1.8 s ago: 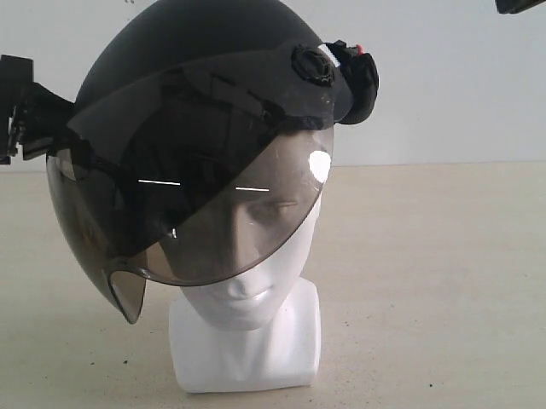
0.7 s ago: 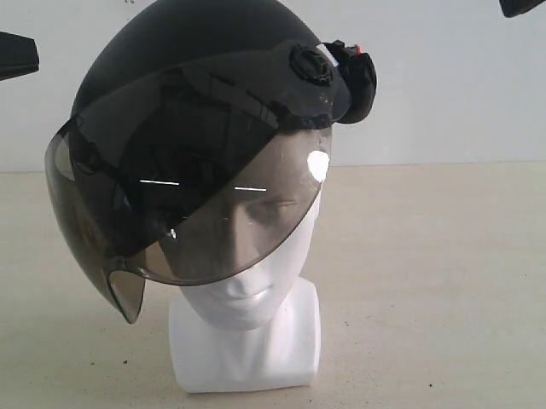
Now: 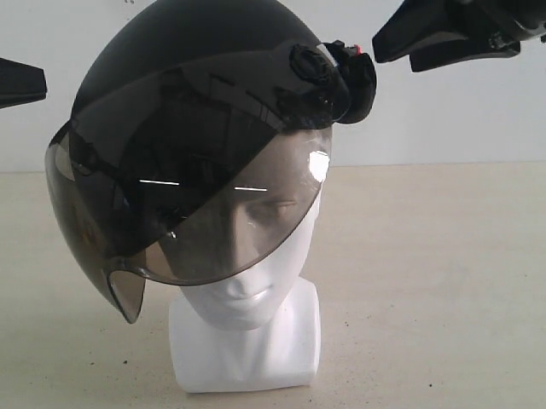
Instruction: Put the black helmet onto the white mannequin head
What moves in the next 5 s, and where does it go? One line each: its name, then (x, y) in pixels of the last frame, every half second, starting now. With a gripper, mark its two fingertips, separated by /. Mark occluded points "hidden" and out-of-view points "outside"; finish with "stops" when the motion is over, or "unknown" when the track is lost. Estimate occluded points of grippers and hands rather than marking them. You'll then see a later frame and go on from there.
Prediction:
black helmet with tinted visor: (200, 143) (200, 143) (198, 139) (205, 120) (215, 107) (219, 103) (215, 101) (214, 101) (216, 101) (220, 109) (224, 129)
left gripper: (44, 81)/(45, 96) (47, 86)/(48, 102) (58, 81)/(59, 97) (69, 78)/(69, 93) (76, 75)/(75, 91) (81, 70)/(79, 89) (82, 62)/(80, 83) (106, 29)/(103, 48) (127, 11)/(124, 29) (144, 17)/(141, 36) (157, 44)/(157, 66)
right gripper: (375, 53)/(413, 66) (347, 59)/(369, 76) (351, 83)/(364, 97) (369, 132)/(380, 144) (377, 155)/(388, 166) (383, 138)/(400, 148) (375, 66)/(415, 77) (316, 19)/(333, 26) (288, 0)/(297, 3) (279, 9)/(288, 12) (264, 30)/(273, 44)

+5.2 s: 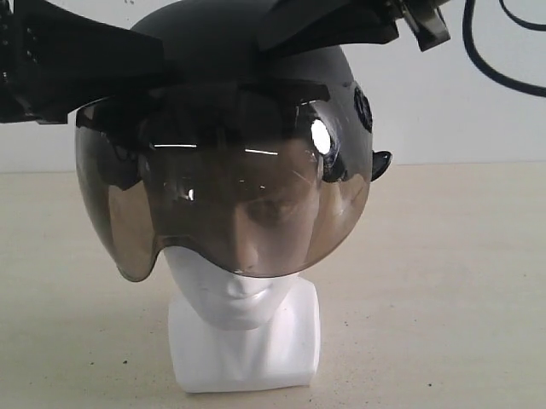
black helmet with tinted visor: (226, 136) (228, 142) (229, 147) (228, 148) (226, 148) (225, 146) (223, 142) (221, 139) stops
left gripper: (163, 55)/(163, 78) (171, 76)/(170, 99) (179, 98)/(178, 119) (139, 61)/(136, 74) (86, 10)/(82, 12) (84, 15)/(81, 20) (95, 34)/(93, 44) (106, 52)/(104, 69) (105, 48)/(106, 66) (115, 40)/(115, 60) (125, 41)/(125, 64)
right gripper: (258, 39)/(267, 56) (267, 48)/(276, 66) (276, 58)/(286, 76) (306, 59)/(315, 76) (342, 58)/(350, 73) (350, 67)/(358, 82) (351, 78)/(359, 93) (352, 90)/(360, 104) (350, 78)/(358, 93) (325, 37)/(334, 51) (275, 32)/(282, 53)

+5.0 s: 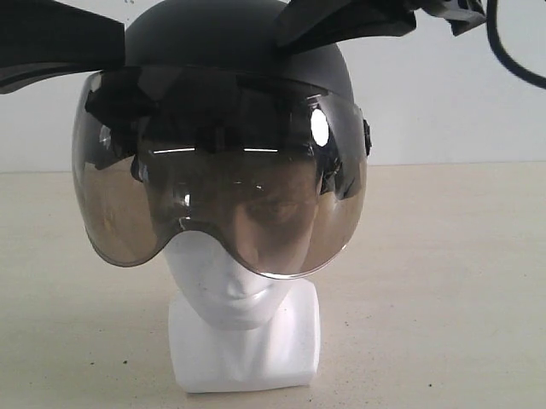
black helmet with tinted visor: (221, 138) (224, 141) (225, 150) stops
left gripper: (125, 41)/(125, 64) (154, 53)/(154, 77) (159, 96)/(156, 118) (137, 91)/(135, 115) (92, 59)/(93, 85) (49, 32)/(52, 60) (44, 30)/(47, 59) outside outside outside outside
right gripper: (275, 32)/(282, 53) (282, 72)/(293, 91) (288, 99)/(299, 118) (332, 69)/(343, 89) (429, 12)/(440, 33) (486, 3)/(496, 20) stops

